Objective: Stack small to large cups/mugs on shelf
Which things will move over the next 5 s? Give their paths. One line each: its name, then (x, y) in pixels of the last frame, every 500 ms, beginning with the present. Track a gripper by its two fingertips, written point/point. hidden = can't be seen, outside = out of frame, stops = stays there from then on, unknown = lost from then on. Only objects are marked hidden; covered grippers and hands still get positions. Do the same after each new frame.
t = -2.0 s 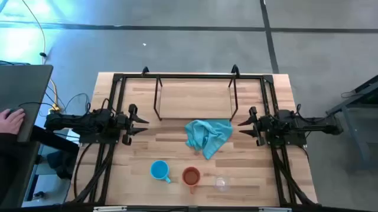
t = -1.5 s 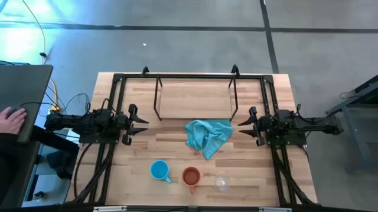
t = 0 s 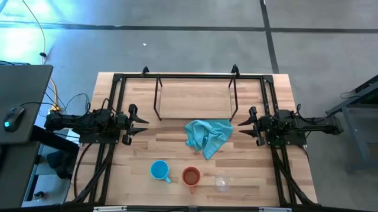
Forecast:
robot's left gripper: (149, 123)/(148, 129) (149, 123)/(148, 129) (139, 116)/(137, 121) (122, 109)/(119, 114) (128, 114)/(124, 118) (140, 121)/(136, 125) (146, 120)/(143, 122) (150, 118)/(148, 121) (149, 119)/(147, 121) (150, 123)/(148, 126) (151, 126)/(150, 129)
robot's right gripper: (238, 131)/(237, 126) (238, 131)/(237, 126) (237, 127)/(237, 122) (239, 121)/(238, 117) (240, 119)/(238, 119) (242, 124)/(240, 122) (267, 108)/(264, 103) (241, 119)/(239, 114) (230, 144)/(229, 140) (226, 165)/(225, 161) (212, 175)/(213, 171)

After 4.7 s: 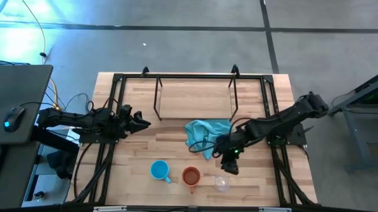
small clear glass cup: (221, 183) (221, 183) (221, 183) (221, 183) (221, 183) (222, 183) (225, 182) (225, 181) (225, 176) (224, 162) (226, 145)
robot's right gripper: (221, 169)/(221, 165) (212, 178)/(213, 174) (209, 178)/(211, 174) (210, 176)/(212, 172) (211, 179)/(213, 175) (212, 180)/(213, 176) (216, 179)/(217, 175) (217, 176)/(217, 176) (215, 169)/(215, 169) (217, 162)/(217, 162) (218, 148)/(218, 148)

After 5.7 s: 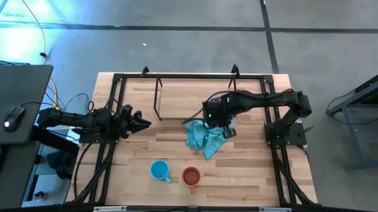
small clear glass cup: (228, 122) (227, 107) hidden hidden hidden hidden hidden hidden hidden hidden hidden
robot's left gripper: (151, 123)/(150, 126) (151, 120)/(150, 122) (151, 117)/(150, 120) stops
robot's right gripper: (218, 122)/(218, 122) (214, 112)/(214, 112) (215, 107)/(215, 107) (216, 107)/(216, 107) (213, 107)/(213, 107) (211, 110)/(211, 110) stops

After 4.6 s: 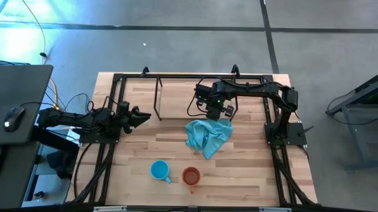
robot's left gripper: (151, 115)/(150, 117) (151, 115)/(150, 117) (151, 115)/(150, 117) (151, 115)/(150, 117) (151, 115)/(150, 118) (152, 117)/(151, 120) (150, 127)/(147, 130) (146, 124)/(143, 127) (145, 130)/(141, 133) (138, 145)/(133, 147) (137, 148)/(132, 150)
robot's right gripper: (212, 113)/(211, 112) (211, 113)/(211, 113) (213, 114)/(210, 112) (211, 112)/(207, 110) (190, 110)/(189, 106) (182, 117)/(183, 113) (178, 119)/(179, 115) (182, 140)/(182, 135) (190, 146)/(191, 141) (196, 149)/(198, 145) (190, 164)/(191, 160)

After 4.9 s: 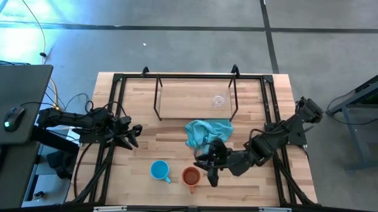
robot's left gripper: (137, 147)/(133, 149) (133, 152)/(128, 153) (137, 155)/(132, 158) (133, 147)/(128, 152) (129, 147)/(124, 154) (137, 144)/(135, 153) (121, 100)/(123, 111) (119, 78)/(123, 87) (123, 91)/(123, 99) (144, 141)/(141, 148) (157, 166)/(153, 173)
robot's right gripper: (193, 163)/(195, 159) (180, 175)/(181, 171) (175, 165)/(176, 160) (172, 145)/(172, 139) (188, 122)/(188, 115) (203, 101)/(205, 95) (241, 64)/(244, 57) (261, 51)/(265, 45) (267, 51)/(271, 45) (268, 51)/(272, 45) (263, 55)/(266, 49)

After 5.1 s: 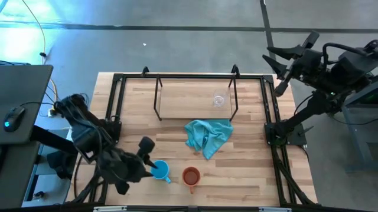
robot's left gripper: (158, 168)/(154, 175) (169, 172)/(165, 177) (173, 176)/(168, 180) (175, 179)/(171, 183) (174, 180)/(170, 184) (172, 180)/(168, 184) (171, 179)/(168, 183) (170, 180)/(166, 184) stops
robot's right gripper: (262, 55)/(266, 49) (260, 59)/(263, 53) (259, 63)/(262, 58) (259, 65)/(262, 59) (258, 69)/(261, 63) stops

